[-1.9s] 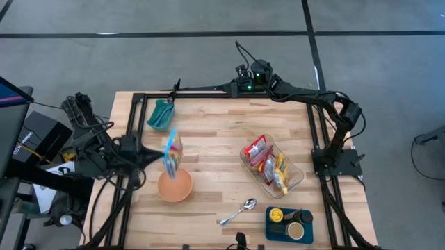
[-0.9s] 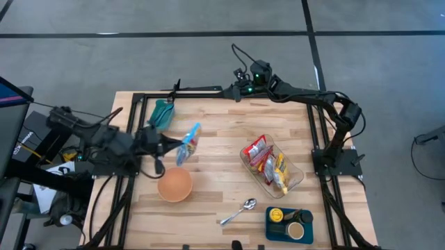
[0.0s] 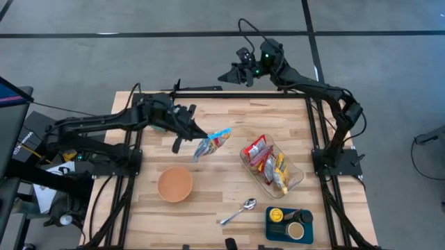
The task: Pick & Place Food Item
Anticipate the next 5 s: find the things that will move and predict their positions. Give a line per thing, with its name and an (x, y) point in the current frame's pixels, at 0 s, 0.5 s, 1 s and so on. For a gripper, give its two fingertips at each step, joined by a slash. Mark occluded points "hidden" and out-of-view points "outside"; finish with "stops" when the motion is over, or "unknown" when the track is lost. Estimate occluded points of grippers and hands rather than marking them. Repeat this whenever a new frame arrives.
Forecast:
zip bag of candy with blue seal: (212, 144) (218, 139) (218, 140) (218, 150) (215, 160) (215, 162) (214, 162) (214, 162) (212, 162) (213, 161) (218, 159)
robot's left gripper: (208, 136)/(208, 136) (214, 133)/(214, 133) (214, 133)/(214, 133) (214, 143)/(214, 143) (212, 154)/(212, 154) stops
robot's right gripper: (218, 79)/(218, 79) (218, 73)/(218, 73) (252, 57)/(252, 57) (267, 95)/(267, 95) (249, 130)/(249, 130) (239, 142)/(239, 142) (232, 153)/(231, 146) (232, 157)/(230, 148) (231, 158)/(229, 152) (231, 156)/(231, 155) (231, 155)/(231, 155)

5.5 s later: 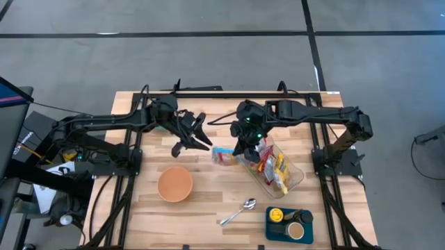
zip bag of candy with blue seal: (225, 156) (230, 155) (235, 154) (251, 154) (269, 153) (287, 153) (291, 157) (291, 162) (293, 165) (289, 167) (285, 170)
robot's left gripper: (212, 145)/(209, 149) (216, 118)/(215, 122) (206, 85)/(208, 89) stops
robot's right gripper: (234, 155)/(234, 155) (233, 152)/(233, 152) (236, 152)/(236, 152) (256, 143)/(256, 143) (289, 144)/(289, 144) (298, 150)/(298, 150) (288, 156)/(288, 156) (289, 159)/(289, 159) (298, 163)/(298, 163) (292, 171)/(292, 171) (278, 177)/(278, 177)

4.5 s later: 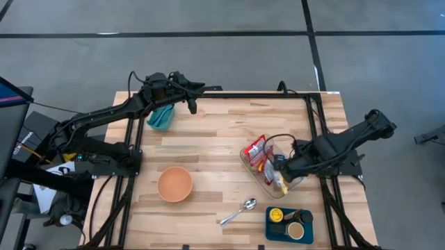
robot's right gripper: (292, 171)/(292, 171) (278, 177)/(278, 177) (277, 175)/(277, 175) (281, 174)/(281, 174) (281, 174)/(282, 174) (284, 171)/(290, 171) (285, 165)/(291, 165) (281, 159)/(287, 158) (280, 164)/(286, 160) (276, 165)/(284, 160) (268, 150)/(273, 147)

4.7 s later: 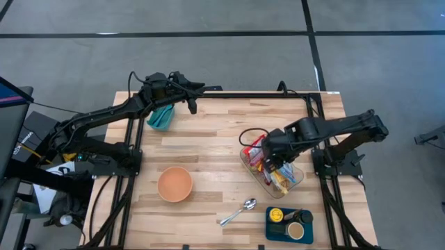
robot's left gripper: (205, 85)/(207, 88) (205, 85)/(207, 88) (205, 85)/(207, 88) (205, 85)/(207, 88) (208, 90)/(210, 92) (218, 121)/(218, 123) (219, 132)/(219, 134) stops
robot's right gripper: (274, 163)/(281, 159) (260, 138)/(262, 137) (242, 146)/(242, 146) (256, 150)/(256, 150) (267, 145)/(267, 145) (273, 126)/(273, 126) (272, 131)/(272, 131) (257, 169)/(257, 169) (247, 188)/(247, 188) (244, 197)/(244, 197) (243, 203)/(243, 203)

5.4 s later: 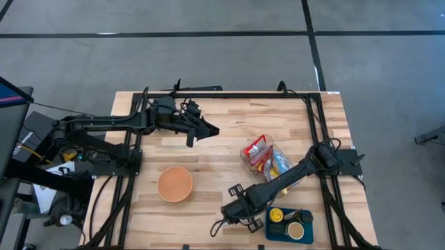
robot's right gripper: (242, 212)/(242, 212) (242, 214)/(240, 209) (242, 210)/(240, 206) (242, 211)/(240, 206) (245, 216)/(242, 212) (247, 215)/(244, 211) (245, 214)/(242, 209) (243, 210)/(240, 205) (241, 205)/(238, 201) stops

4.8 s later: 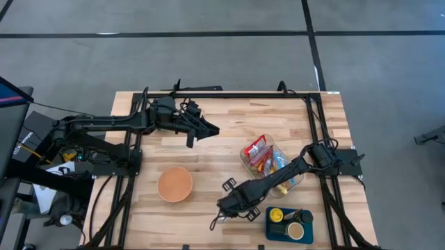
metal spoon: (236, 210) (237, 209) (237, 209) (238, 208) (234, 203) (231, 198) (234, 194) (239, 188) (244, 176) (247, 161) (247, 152)
robot's right gripper: (239, 204)/(236, 200) (242, 204)/(239, 200) (241, 204)/(239, 202) (240, 203)/(239, 202) (235, 199)/(235, 198) (236, 192)/(235, 192) (248, 186)/(248, 185) (247, 178)/(247, 177) (250, 168)/(249, 167) (248, 151)/(247, 150) (243, 140)/(242, 139)

